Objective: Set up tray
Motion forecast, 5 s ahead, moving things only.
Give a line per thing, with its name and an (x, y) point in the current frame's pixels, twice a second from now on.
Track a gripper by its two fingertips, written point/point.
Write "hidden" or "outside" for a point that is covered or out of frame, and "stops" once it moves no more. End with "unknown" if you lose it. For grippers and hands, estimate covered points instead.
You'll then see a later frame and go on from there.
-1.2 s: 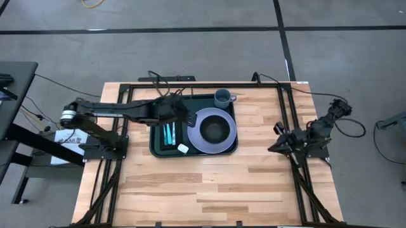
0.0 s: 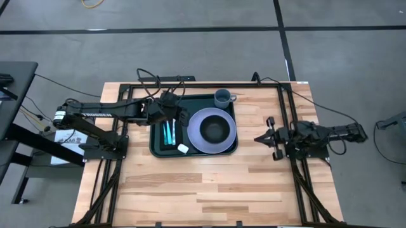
robot's left gripper: (185, 108)/(186, 109) (187, 116)/(188, 117) (165, 138)/(165, 140) (154, 139)/(154, 141) (158, 141)/(157, 143) stops

